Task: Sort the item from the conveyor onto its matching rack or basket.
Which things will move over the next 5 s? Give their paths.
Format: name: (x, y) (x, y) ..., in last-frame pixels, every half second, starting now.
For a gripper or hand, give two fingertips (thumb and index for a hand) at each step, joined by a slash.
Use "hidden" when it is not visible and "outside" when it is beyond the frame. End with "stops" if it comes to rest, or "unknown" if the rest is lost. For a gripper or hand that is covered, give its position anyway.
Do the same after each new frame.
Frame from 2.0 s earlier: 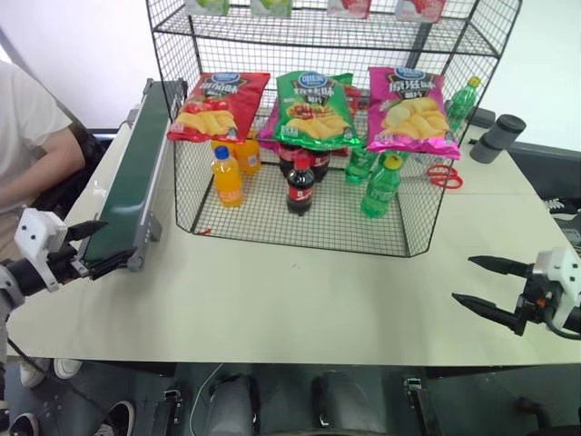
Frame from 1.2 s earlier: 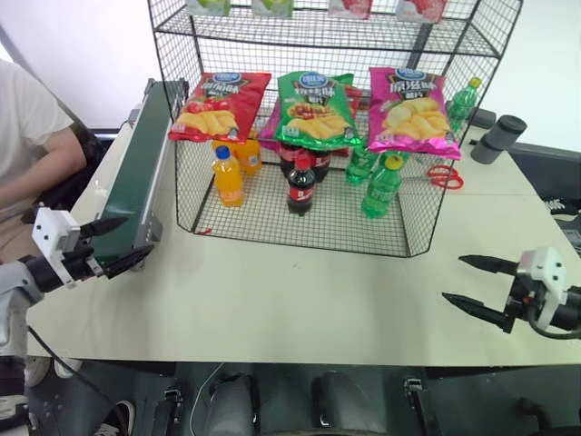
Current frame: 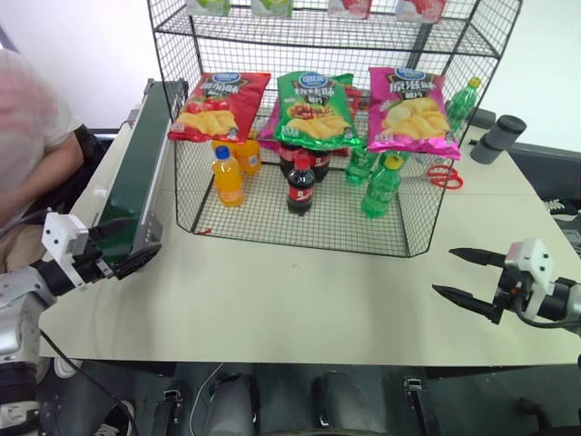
green chip bag: (317, 110) (317, 110) (318, 107) (135, 94) (96, 66) (139, 45) (151, 108) (146, 122) (143, 137) (131, 158) (117, 181)
left gripper: (135, 219)/(163, 245) (141, 225)/(165, 251) (146, 228)/(171, 255) (146, 228)/(172, 257) (147, 229)/(173, 258) (148, 231)/(174, 258) (147, 237)/(174, 262) (131, 234)/(163, 258) (85, 236)/(121, 268) (57, 246)/(91, 277) (60, 253)/(92, 280)
right gripper: (448, 251)/(432, 286) (442, 249)/(425, 284) (438, 246)/(421, 281) (435, 244)/(418, 278) (424, 239)/(408, 274) (415, 235)/(400, 272) (409, 234)/(395, 271) (387, 231)/(375, 266) (338, 228)/(328, 264) (314, 230)/(306, 269) (302, 236)/(295, 276)
human hand: outside (270, 84)/(300, 71) (281, 72)/(293, 73) (97, 50)/(115, 42) (83, 21)/(94, 13) (123, 52)/(134, 44) (170, 127)/(171, 115) outside outside outside outside

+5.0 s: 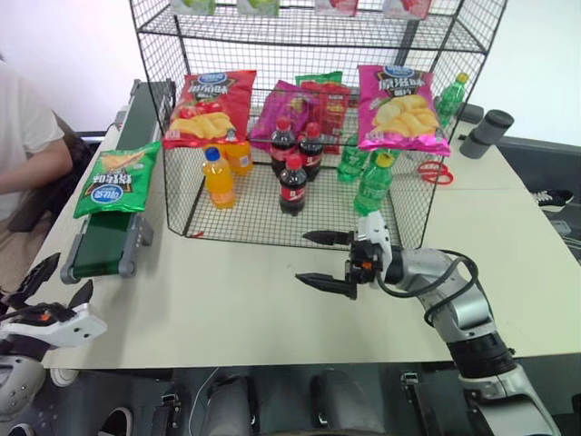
green chip bag: (117, 181) (107, 205) (97, 233) (82, 253) (86, 249) (168, 244) (271, 249) (292, 232) (299, 227) (311, 227) (309, 182)
left gripper: (60, 253)/(92, 280) (63, 254)/(94, 280) (68, 252)/(99, 278) (76, 253)/(89, 275) (82, 261)/(76, 269) (154, 237)/(150, 245) (246, 219)/(241, 227) (256, 208)/(250, 215) (253, 207)/(246, 213) (241, 219)/(232, 203) (188, 206)/(215, 226)
right gripper: (302, 236)/(295, 276) (298, 241)/(293, 283) (295, 245)/(291, 289) (298, 243)/(293, 286) (302, 242)/(296, 284) (324, 238)/(319, 277) (350, 233)/(347, 267) (348, 238)/(342, 263) (339, 241)/(334, 258) (333, 245)/(329, 254) (348, 189)/(349, 178)

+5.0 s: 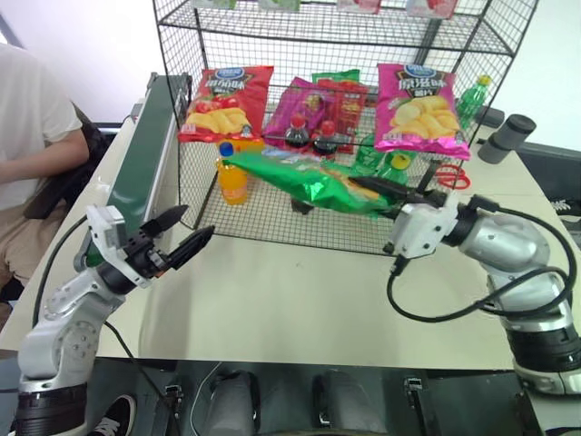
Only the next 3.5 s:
green chip bag: (309, 182) (320, 113) (331, 103) (325, 102) (317, 98) (304, 89) (300, 108) (302, 109)
left gripper: (188, 206)/(215, 226) (190, 190)/(227, 212) (199, 186)/(240, 209) (201, 185)/(242, 207) (203, 185)/(245, 206) (204, 186)/(246, 208) (210, 187)/(250, 210) (175, 232)/(207, 258)
right gripper: (348, 189)/(349, 178) (354, 119)/(354, 107) (359, 118)/(360, 107) (351, 114)/(363, 95) (342, 105)/(368, 74) (283, 103)/(300, 63) (270, 153)/(303, 106) (357, 258)/(377, 221)

